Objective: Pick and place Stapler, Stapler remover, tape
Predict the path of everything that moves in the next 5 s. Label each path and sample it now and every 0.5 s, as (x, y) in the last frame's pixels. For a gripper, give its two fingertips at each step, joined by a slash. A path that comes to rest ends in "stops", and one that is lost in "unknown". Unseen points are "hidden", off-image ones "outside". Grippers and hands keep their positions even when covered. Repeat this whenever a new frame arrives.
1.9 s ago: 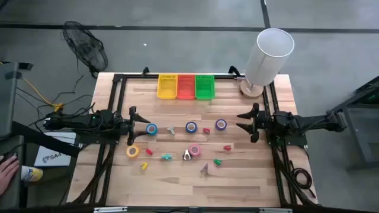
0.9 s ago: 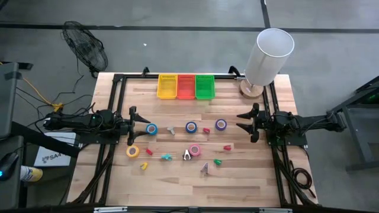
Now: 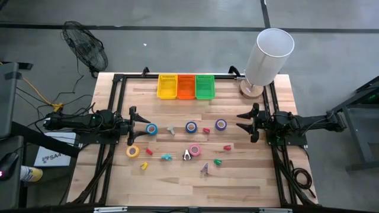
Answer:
robot's right gripper: (236, 124)/(236, 116) (236, 124)/(236, 116) (236, 123)/(236, 115) (236, 122)/(237, 115) (236, 118)/(237, 112) (233, 118)/(236, 114) (229, 114)/(234, 112) (222, 114)/(228, 113) (222, 120)/(229, 118) (222, 123)/(229, 122) (223, 123)/(230, 122)

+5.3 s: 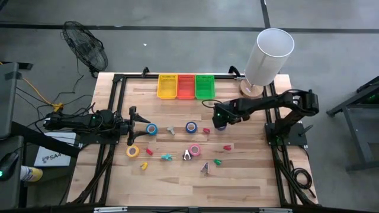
purple tape roll: (221, 124) (221, 125) (221, 125) hidden (205, 88) (204, 86) hidden hidden hidden hidden hidden
robot's right gripper: (223, 123)/(230, 121) (223, 126)/(229, 123) (225, 125)/(227, 124) (214, 112)/(215, 112) (207, 85)/(208, 85) (208, 84)/(209, 83) (207, 86)/(208, 85) (206, 89)/(207, 88) (206, 90)/(208, 89) (204, 88)/(208, 87) (195, 102)/(197, 99)

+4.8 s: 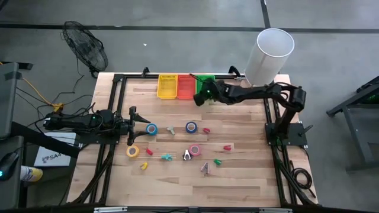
robot's right gripper: (200, 92)/(203, 90) (192, 117)/(193, 113) (190, 127)/(190, 122) (190, 131)/(190, 123) (191, 134)/(191, 126) (191, 132)/(191, 124) (192, 135)/(191, 128) (193, 135)/(192, 129) (193, 133)/(193, 132) (196, 121)/(196, 119) (201, 100)/(201, 99)

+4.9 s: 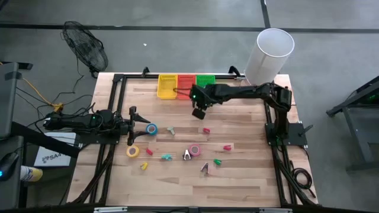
robot's right gripper: (200, 104)/(200, 103) (203, 90)/(204, 89) (201, 90)/(202, 89) (202, 91)/(203, 90) (202, 91)/(204, 89) (202, 92)/(205, 88) (203, 92)/(206, 88) (197, 104)/(199, 99) (194, 127)/(194, 121) (193, 137)/(193, 131) (193, 145)/(194, 139)

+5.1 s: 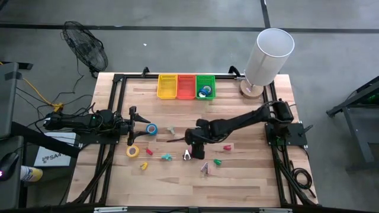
robot's right gripper: (193, 145)/(194, 138) (194, 148)/(197, 143) (194, 148)/(198, 143) (196, 147)/(199, 145) (196, 140)/(196, 140) (200, 121)/(200, 120) (208, 98)/(208, 97) (206, 88)/(206, 87) (205, 87)/(206, 86) (209, 83)/(209, 82) (209, 84)/(210, 83)

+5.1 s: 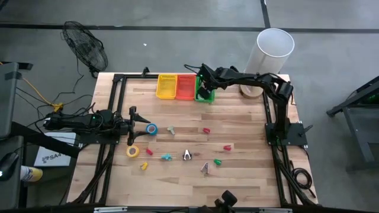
robot's right gripper: (209, 84)/(210, 83) (208, 86)/(210, 83) (207, 85)/(210, 81) (192, 97)/(194, 92) (182, 111)/(184, 106) (196, 120)/(198, 114) (208, 130)/(210, 125) (206, 133)/(210, 126) (206, 135)/(209, 129) (206, 134)/(207, 130) (203, 132)/(203, 130)

